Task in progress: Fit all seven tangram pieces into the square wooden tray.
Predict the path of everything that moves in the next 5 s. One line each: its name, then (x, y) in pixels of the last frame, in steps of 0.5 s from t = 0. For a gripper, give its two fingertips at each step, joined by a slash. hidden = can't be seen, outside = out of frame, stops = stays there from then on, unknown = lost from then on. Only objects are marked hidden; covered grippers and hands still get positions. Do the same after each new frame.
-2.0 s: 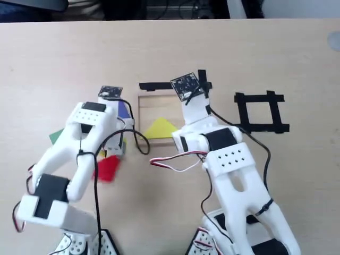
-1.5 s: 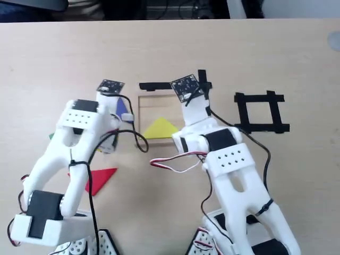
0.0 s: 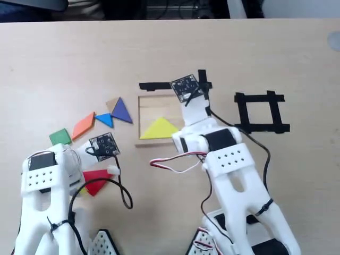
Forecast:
large red triangle: (93, 179) (93, 179) (93, 179) (93, 179) (96, 164) (95, 160) (95, 158) (95, 158) (94, 156) (94, 149) (94, 142)
left gripper: (69, 183)/(83, 193) (69, 171)/(89, 196) (73, 169)/(92, 199) (78, 168)/(94, 201) (81, 156)/(95, 186) (77, 151)/(92, 179) (75, 150)/(92, 176) (77, 152)/(93, 179) (78, 152)/(93, 177) (80, 149)/(91, 167) (83, 146)/(90, 156)

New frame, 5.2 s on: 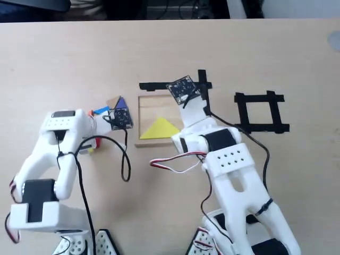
large red triangle: (93, 140) (94, 139) (94, 139) (94, 139) (94, 139) (103, 148) (108, 147) stops
left gripper: (83, 145)/(90, 152) (75, 125)/(82, 131) (36, 133)/(44, 136) (13, 155)/(22, 155) (15, 173)/(23, 171) stops
right gripper: (188, 134)/(195, 132) (182, 138)/(189, 135) (152, 131)/(160, 126) (117, 126)/(130, 119) (89, 126)/(110, 120) (92, 135)/(120, 131) (97, 136)/(126, 131) (99, 135)/(127, 131) (98, 136)/(126, 132) (97, 137)/(125, 133) (97, 137)/(120, 134)

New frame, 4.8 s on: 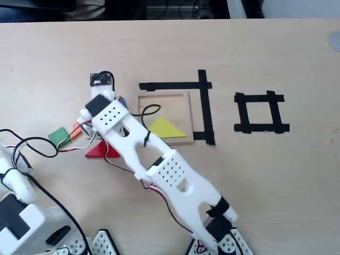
large red triangle: (108, 147) (103, 153) (102, 159) stops
left gripper: (15, 173)/(23, 171) (15, 173)/(23, 171) (15, 173)/(23, 171) (17, 172)/(26, 171) (33, 173)/(41, 174) (51, 162)/(61, 164) (67, 143)/(79, 143) (85, 151)/(101, 156) (92, 157)/(111, 163) (93, 156)/(113, 160) (89, 155)/(116, 161)
right gripper: (97, 137)/(124, 134) (97, 137)/(112, 135) (96, 133)/(105, 131) (100, 131)/(108, 129) (107, 129)/(115, 127) (144, 114)/(152, 112) (201, 91)/(209, 90) (218, 112)/(226, 112) (212, 128)/(220, 127) (210, 130)/(218, 129) (209, 131)/(217, 130)

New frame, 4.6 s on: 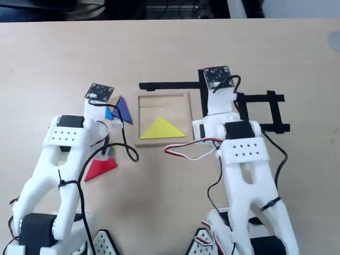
large red triangle: (101, 162) (101, 162) (101, 162) (101, 162) (100, 161) (96, 163) (84, 180) (84, 180) (84, 180) (84, 180) (101, 168)
left gripper: (93, 155)/(113, 159) (88, 155)/(117, 161) (87, 162)/(120, 169) (88, 161)/(120, 168) (87, 159)/(118, 167) (90, 157)/(115, 165) (92, 153)/(101, 156) (76, 143)/(86, 147) (66, 154)/(76, 159) (62, 184)/(71, 190) (78, 176)/(87, 180)

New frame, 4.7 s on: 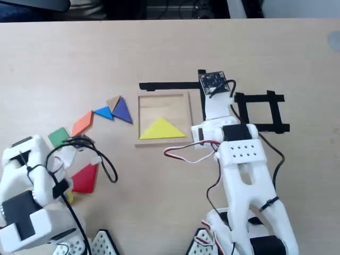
large red triangle: (84, 180) (112, 160) stops
left gripper: (61, 197)/(70, 202) (90, 162)/(99, 166) (80, 147)/(89, 149) (81, 134)/(95, 136) (77, 135)/(102, 136) (85, 154)/(105, 158) (96, 168)/(113, 180) (96, 160)/(113, 175) (93, 148)/(110, 162) (92, 146)/(111, 159) (89, 148)/(111, 164)
right gripper: (208, 133)/(216, 131) (208, 133)/(216, 131) (213, 131)/(221, 130) (217, 129)/(225, 129) (217, 129)/(225, 129) (217, 129)/(225, 129) (217, 129)/(225, 129) (225, 128)/(232, 129) (234, 128)/(241, 129) stops

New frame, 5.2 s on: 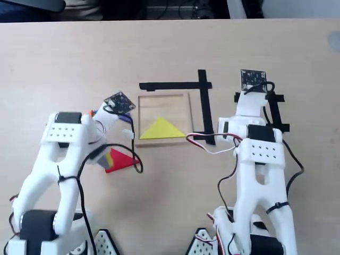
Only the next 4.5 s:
left gripper: (87, 150)/(110, 169) (82, 138)/(109, 150) (84, 141)/(112, 150) (86, 145)/(112, 156) (89, 150)/(106, 174) (87, 144)/(100, 159) (84, 139)/(94, 144) (74, 146)/(82, 146) (69, 148)/(78, 148) (22, 177)/(30, 174)
right gripper: (233, 129)/(241, 129) (233, 125)/(241, 126) (233, 125)/(241, 126) (234, 125)/(242, 127) (237, 125)/(245, 127) (206, 136)/(213, 134) (174, 146)/(180, 141) (154, 159)/(159, 153) (148, 164)/(154, 157) (131, 166)/(139, 155)

